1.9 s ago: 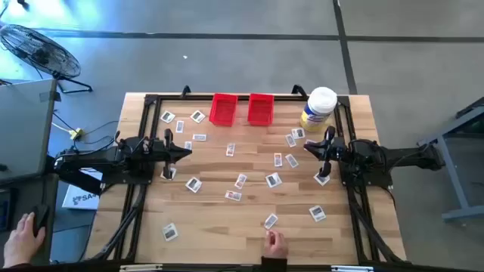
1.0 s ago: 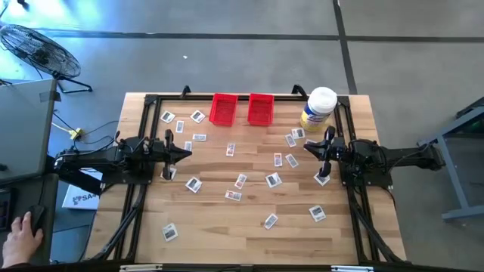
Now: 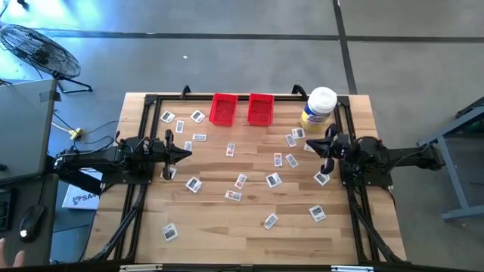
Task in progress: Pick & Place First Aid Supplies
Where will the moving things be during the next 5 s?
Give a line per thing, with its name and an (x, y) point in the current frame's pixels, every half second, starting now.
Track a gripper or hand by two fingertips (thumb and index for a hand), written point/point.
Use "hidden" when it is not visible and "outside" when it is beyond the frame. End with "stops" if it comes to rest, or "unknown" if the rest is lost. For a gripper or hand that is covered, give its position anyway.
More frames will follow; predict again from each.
small white and orange packet: (278, 159) (278, 159) (278, 159) (278, 159) (278, 159) (278, 159) (278, 159) hidden hidden (265, 151) (258, 119)
hand on the left: (23, 252)/(3, 239) (37, 252)/(23, 250) (51, 252)/(42, 261) (55, 260)/(50, 263) outside outside outside outside outside outside outside
robot's right gripper: (306, 141)/(306, 141) (308, 143)/(308, 143) (283, 162)/(283, 162) (275, 171)/(276, 168) (279, 169)/(279, 165) (280, 168)/(280, 164) (280, 168)/(280, 164) (283, 168)/(283, 164) (282, 167)/(282, 166) (269, 159)/(269, 159) (255, 124)/(255, 124)

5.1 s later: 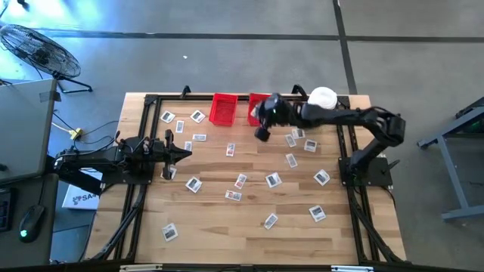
robot's right gripper: (254, 117)/(254, 117) (254, 114)/(255, 114) (257, 114)/(258, 113) (240, 141)/(241, 136) (236, 186)/(236, 181) (239, 185)/(238, 180) (234, 185)/(233, 179) (237, 185)/(237, 179) (237, 182)/(237, 176) (237, 182)/(236, 176) (237, 178)/(237, 172)

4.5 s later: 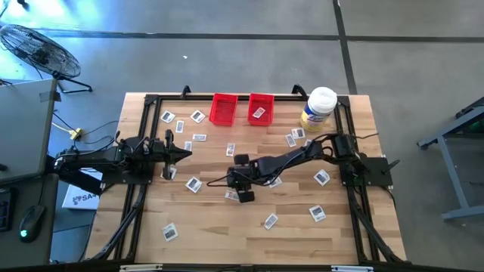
robot's right gripper: (237, 182)/(236, 176) (237, 178)/(237, 172) (237, 179)/(237, 174) (238, 176)/(237, 170) (232, 177)/(233, 171) (236, 176)/(238, 170) (241, 174)/(243, 171) (242, 173)/(242, 173) (240, 164)/(240, 164) (242, 144)/(242, 144) (233, 167)/(234, 162)

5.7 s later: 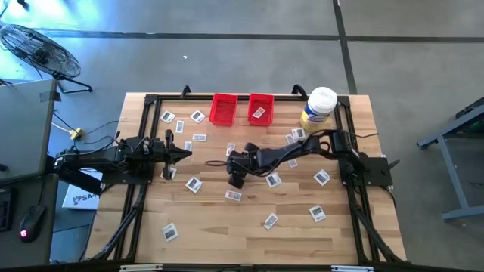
robot's right gripper: (237, 167)/(239, 162) (241, 162)/(241, 162) (239, 160)/(239, 160) (238, 160)/(238, 160) (247, 123)/(247, 123) (256, 114)/(256, 113) (248, 123)/(250, 120) (226, 160)/(227, 155) (227, 156)/(228, 151) (225, 157)/(226, 152) (228, 159)/(229, 155)

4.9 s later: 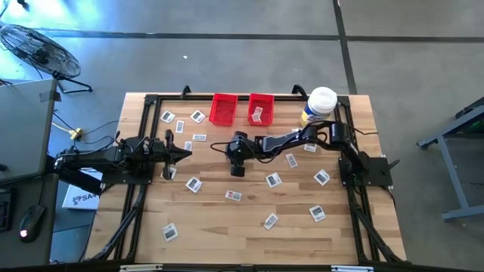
small white and orange packet: hidden (231, 151) (232, 152) (231, 154) (230, 154) (229, 154) (229, 154) hidden hidden (231, 139) hidden
robot's right gripper: (227, 159)/(228, 154) (232, 157)/(233, 155) (232, 156)/(232, 156) (227, 149)/(227, 149) (224, 159)/(225, 155) (224, 159)/(226, 154) (224, 160)/(225, 156) (229, 153)/(230, 152) (227, 151)/(227, 151) (227, 141)/(227, 141) (246, 111)/(246, 111)

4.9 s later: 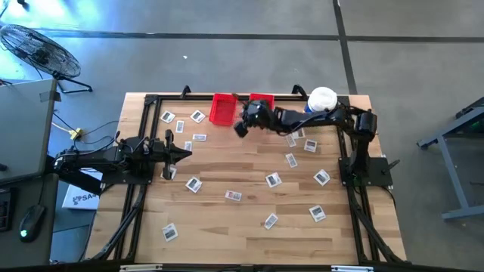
square white and dark packet: (273, 180) (273, 180) (273, 180) (273, 180) (273, 180) (273, 180) hidden (265, 180) (243, 157) hidden hidden
robot's right gripper: (240, 114)/(241, 114) (253, 113)/(254, 112) (249, 116)/(251, 114) (258, 173)/(258, 170) (267, 181)/(267, 178) (265, 179)/(264, 173) (269, 180)/(267, 176) (266, 179)/(266, 178) (244, 165)/(244, 165) (213, 109)/(213, 109) (226, 110)/(226, 109)

